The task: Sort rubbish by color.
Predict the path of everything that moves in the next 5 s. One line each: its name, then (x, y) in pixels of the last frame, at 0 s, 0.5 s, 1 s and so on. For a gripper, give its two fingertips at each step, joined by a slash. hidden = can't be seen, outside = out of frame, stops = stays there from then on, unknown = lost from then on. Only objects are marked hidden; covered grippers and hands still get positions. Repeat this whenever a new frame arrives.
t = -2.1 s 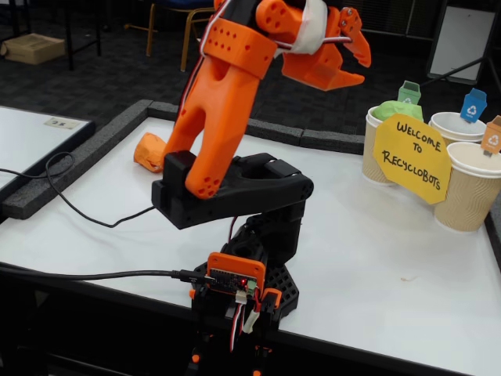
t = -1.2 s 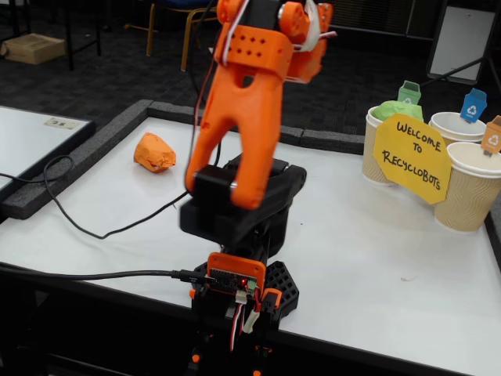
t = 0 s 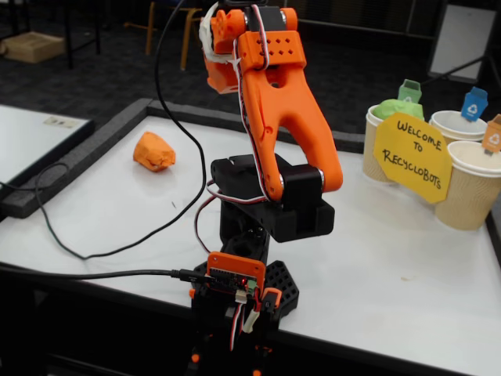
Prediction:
crumpled orange paper ball: (154, 153) (154, 153) (154, 153) (154, 153) (154, 153) (154, 153) (156, 144) (165, 116) (189, 85) (220, 59) (234, 52)
gripper: (210, 82)/(210, 82) (201, 100)/(201, 100) (190, 143)/(189, 141) (177, 154)/(174, 146) (166, 166)/(156, 148) (163, 175)/(154, 159) (161, 171)/(157, 163) (165, 131)/(161, 122) (184, 89)/(181, 77) (224, 73)/(223, 61) (239, 63)/(238, 52)

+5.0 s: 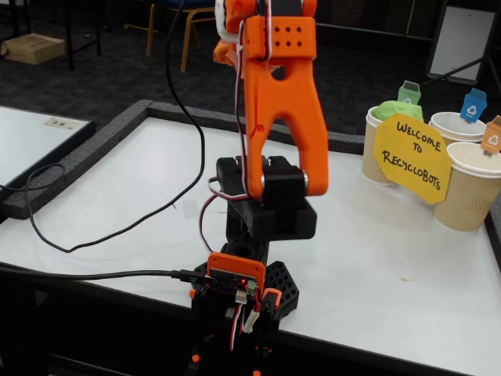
crumpled orange paper ball: (234, 52) (285, 53) (307, 51) (328, 48) (350, 45) (396, 56) (441, 67) (469, 88) (489, 103) (493, 119) (494, 124)
gripper: (239, 63)/(238, 52) (285, 64)/(287, 53) (341, 74)/(345, 63) (359, 72)/(364, 61) (359, 59)/(364, 47) (384, 57)/(390, 46) (441, 83)/(448, 75) (465, 103)/(472, 95) (487, 117)/(495, 110) (486, 131)/(493, 124) (488, 133)/(495, 127)

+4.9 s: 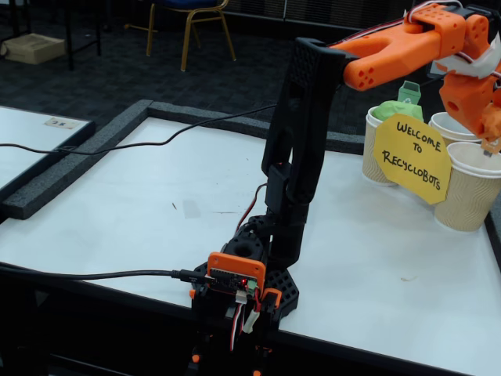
gripper: (488, 133)/(495, 127) (485, 136)/(497, 125) (476, 142)/outside (468, 117)/(469, 116) (414, 101)/(414, 101) (386, 93)/(386, 93) (362, 91)/(362, 91) (309, 85)/(309, 85) (298, 87)/(298, 87) (262, 83)/(262, 83) (221, 82)/(221, 82)

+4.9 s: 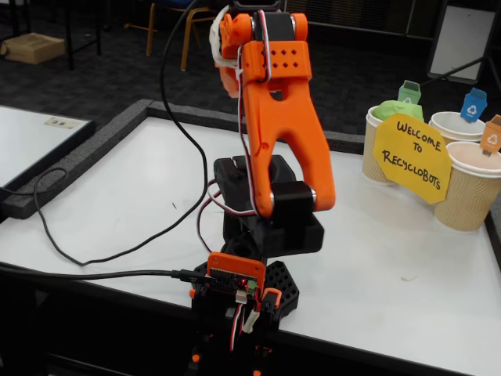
gripper: (226, 82)/(226, 82) (220, 82)/(220, 82) (283, 85)/(283, 85) (343, 98)/(343, 98) (356, 91)/(356, 91) (363, 69)/(363, 69) (359, 81)/(359, 81) (324, 148)/(324, 148) (297, 183)/(297, 183) (295, 187)/(296, 187) (295, 187)/(295, 187)

